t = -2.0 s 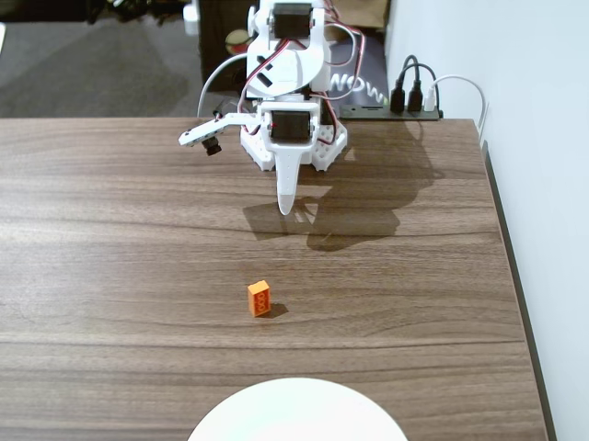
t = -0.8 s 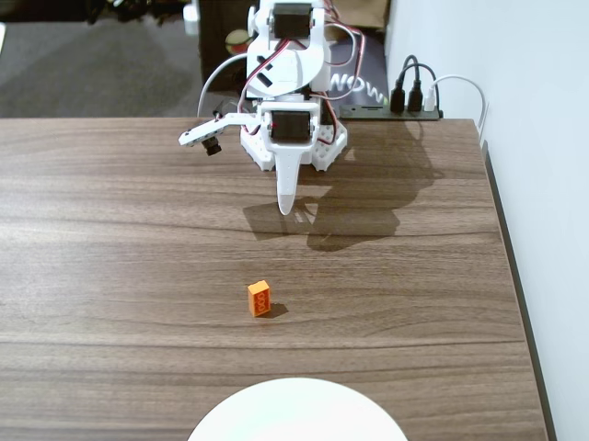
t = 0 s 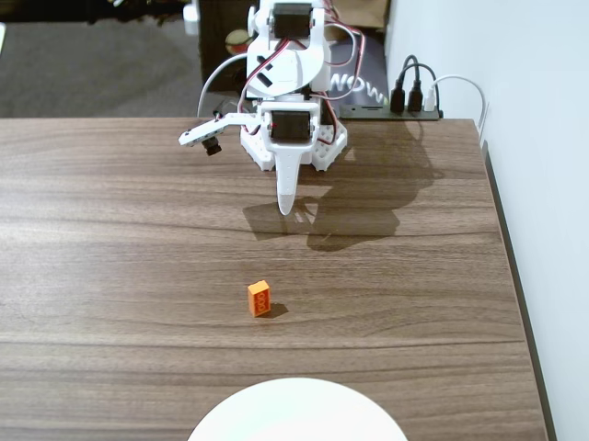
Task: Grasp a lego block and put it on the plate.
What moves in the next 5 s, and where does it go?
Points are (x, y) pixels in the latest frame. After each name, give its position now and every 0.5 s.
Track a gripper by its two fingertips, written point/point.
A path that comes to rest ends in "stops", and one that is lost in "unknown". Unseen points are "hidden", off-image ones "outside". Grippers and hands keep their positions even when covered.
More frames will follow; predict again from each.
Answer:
gripper: (285, 213)/(285, 213) (288, 213)/(288, 214) (289, 214)/(289, 214) (289, 214)/(289, 214) (272, 217)/(272, 217) (252, 208)/(252, 208) (226, 219)/(226, 219) (220, 247)/(220, 247) (227, 273)/(227, 273) (243, 292)/(244, 292) (263, 299)/(264, 299)

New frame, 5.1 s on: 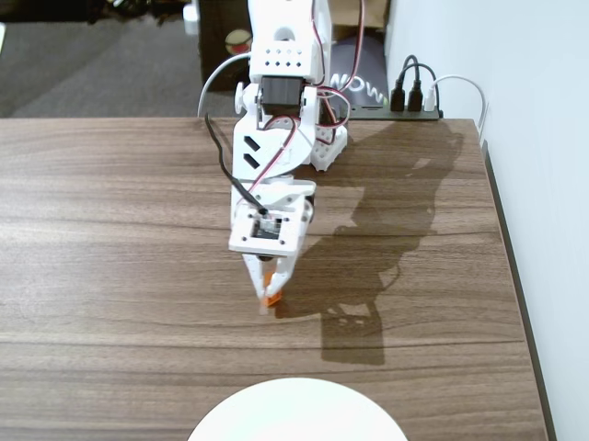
gripper: (264, 299)/(265, 299) (275, 289)/(275, 289) (277, 246)/(278, 246) (257, 239)/(266, 241) (250, 242)/(315, 249) (243, 268)/(309, 276) (262, 280)/(327, 284) (261, 285)/(311, 289) (259, 287)/(294, 289) (260, 286)/(279, 287) (259, 286)/(268, 287)

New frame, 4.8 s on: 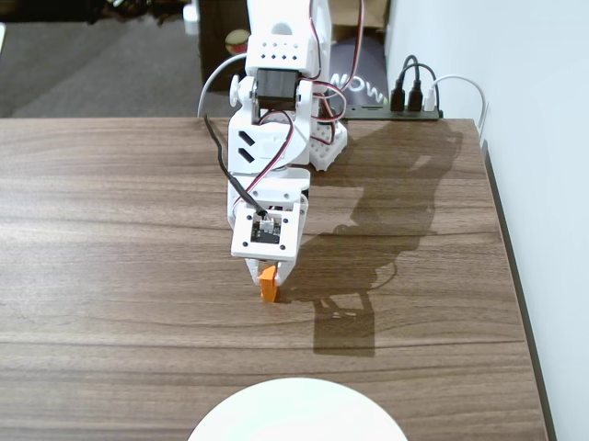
orange lego block: (268, 284) (266, 285) (260, 282) (250, 262) (245, 278) (257, 331) (269, 383) hidden hidden hidden hidden
gripper: (260, 286)/(271, 287) (259, 287)/(267, 287) (253, 284)/(262, 285) (242, 261)/(251, 262) (237, 272)/(246, 272) (259, 342)/(269, 342) (274, 398)/(284, 398) (269, 406)/(278, 407) (279, 404)/(323, 408) (273, 401)/(319, 405) (285, 378)/(291, 379)

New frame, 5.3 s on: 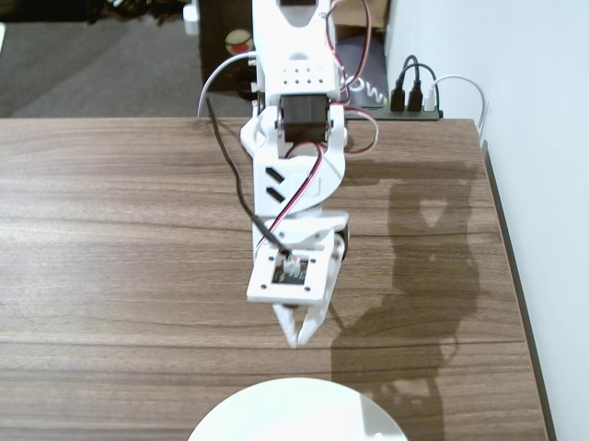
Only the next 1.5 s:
gripper: (298, 345)/(299, 345) (303, 284)/(303, 284) (314, 251)/(315, 251) (307, 228)/(307, 228)

